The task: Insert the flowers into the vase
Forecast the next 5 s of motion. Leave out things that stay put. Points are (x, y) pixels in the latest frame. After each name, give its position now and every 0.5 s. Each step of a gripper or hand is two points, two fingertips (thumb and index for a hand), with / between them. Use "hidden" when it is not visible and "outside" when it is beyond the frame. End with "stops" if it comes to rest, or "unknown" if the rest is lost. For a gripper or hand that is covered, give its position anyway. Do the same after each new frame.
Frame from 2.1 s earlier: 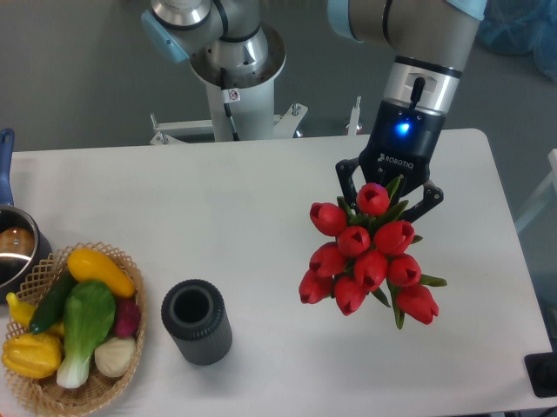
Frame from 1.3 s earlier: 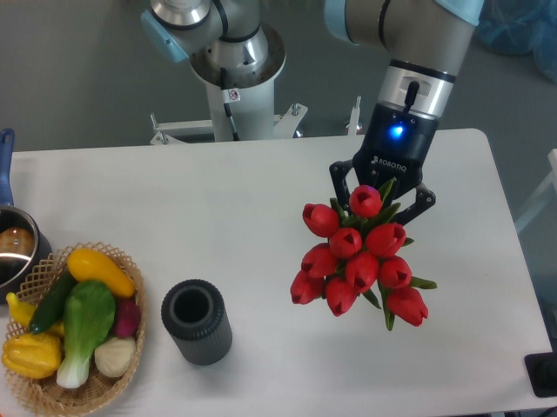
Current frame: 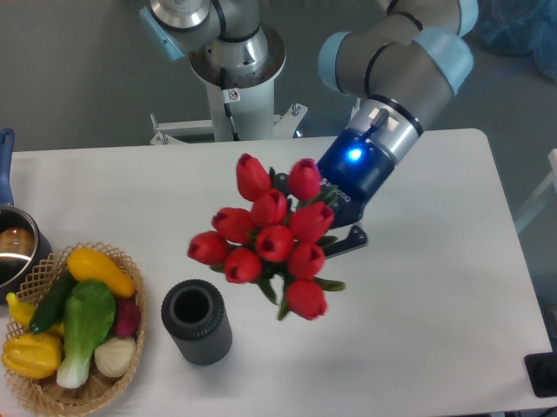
red tulip bouquet: (269, 238) (226, 204) (220, 162) (213, 178) (206, 194) (197, 210) (187, 226) (187, 239) (189, 253) (191, 264) (193, 272)
gripper: (278, 273)/(270, 267) (231, 252)/(228, 248) (213, 223)/(211, 220) (204, 229)/(203, 227) (192, 255)/(190, 254) (188, 263)/(187, 261) (175, 271)/(174, 269) (177, 278)/(175, 276) (179, 287)/(178, 285) (179, 295)/(178, 293) (182, 300)/(180, 298)

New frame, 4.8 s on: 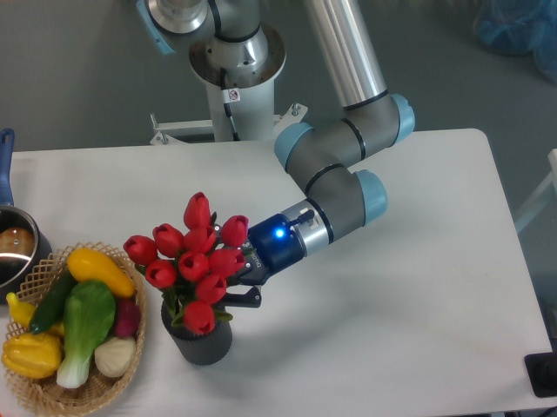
red tulip bouquet: (191, 269) (194, 276) (196, 286) (198, 290) (198, 291) (198, 290) (208, 282) (211, 282) (210, 285) (197, 295) (184, 305)
gripper: (181, 298)/(180, 296) (183, 304)/(182, 301) (187, 309)/(186, 307) (190, 314)/(189, 311) (192, 315)/(189, 310) (193, 317)/(188, 308) (196, 321)/(186, 304) (197, 320)/(186, 300) (197, 320)/(183, 295) (196, 320)/(180, 291) (198, 323)/(179, 288)

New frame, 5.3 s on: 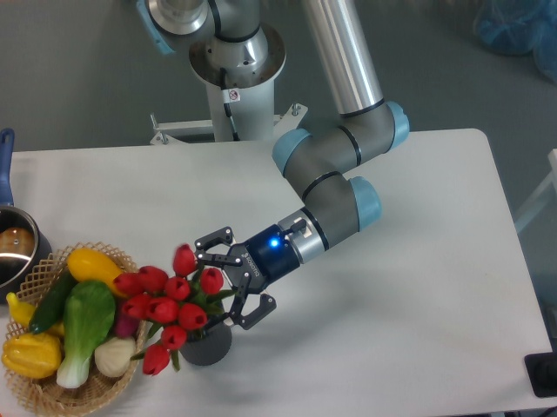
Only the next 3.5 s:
red tulip bouquet: (177, 310) (177, 309) (177, 308) (178, 305) (182, 296) (197, 277) stops
dark ribbed vase: (197, 322) (197, 322) (197, 322) (198, 320) (202, 313) (211, 300) stops
human hand: outside outside outside outside (178, 377)/(184, 342) (186, 370)/(198, 336) outside outside
gripper: (207, 327)/(180, 278) (207, 327)/(180, 278) (225, 318)/(194, 270) (325, 309)/(282, 271) (433, 266)/(378, 242) (474, 177)/(417, 158) (467, 101)/(422, 75) (474, 61)/(435, 36)

